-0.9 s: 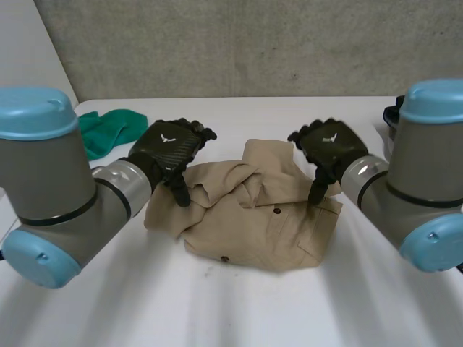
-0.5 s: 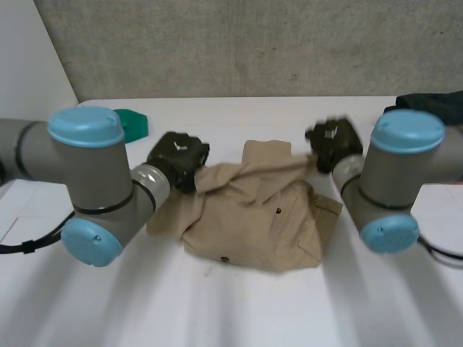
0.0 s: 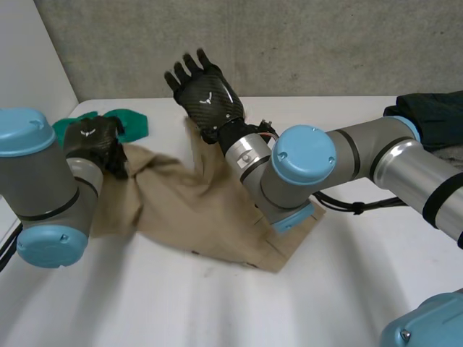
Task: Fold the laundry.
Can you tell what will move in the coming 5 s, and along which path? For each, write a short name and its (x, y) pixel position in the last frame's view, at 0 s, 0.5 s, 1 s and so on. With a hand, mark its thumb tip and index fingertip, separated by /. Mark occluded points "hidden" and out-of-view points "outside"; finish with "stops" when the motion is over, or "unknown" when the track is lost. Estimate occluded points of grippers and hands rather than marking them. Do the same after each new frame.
tan shorts: (208, 200) (203, 198) (212, 194) (222, 190) (233, 186) (219, 178) (210, 150) (220, 115) (217, 199) (216, 197) (216, 194)
left robot hand: (123, 176)/(123, 133) (120, 218)/(138, 163) (127, 218)/(143, 160) (134, 212)/(146, 153) (142, 206)/(149, 146) (131, 177)/(137, 137) (103, 114)/(110, 88) (66, 57)/(71, 31) (125, 159)/(123, 104) (186, 227)/(201, 172) (225, 254)/(247, 207)
right robot hand: (208, 140)/(167, 75) (257, 269)/(227, 199) (277, 257)/(247, 188) (293, 224)/(263, 159) (308, 192)/(279, 129) (291, 169)/(273, 128) (286, 124)/(277, 100) (329, 65)/(318, 36) (253, 196)/(225, 131) (303, 234)/(267, 185) (325, 245)/(291, 212)

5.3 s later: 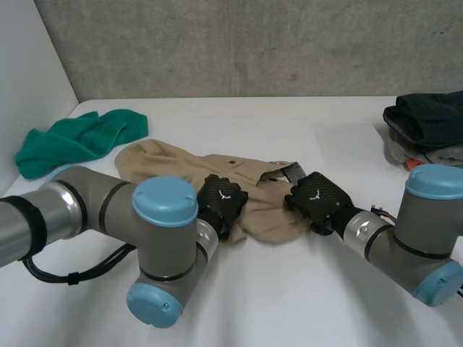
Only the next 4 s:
tan shorts: (217, 191) (239, 136) (228, 162) (195, 80) (210, 183) (211, 187) (221, 207) (228, 208) (207, 103)
left robot hand: (227, 233)/(245, 199) (113, 111)/(118, 75) (110, 127)/(116, 101) (95, 65)/(94, 35) (128, 215)/(139, 161) (136, 251)/(151, 215) (126, 269)/(142, 233) (131, 199)/(145, 168) (98, 71)/(103, 49)
right robot hand: (313, 227)/(289, 202) (375, 98)/(357, 76) (326, 116)/(313, 95) (318, 89)/(303, 60) (293, 230)/(271, 199) (298, 237)/(276, 205) (318, 255)/(294, 232) (317, 212)/(297, 190) (302, 98)/(288, 70)

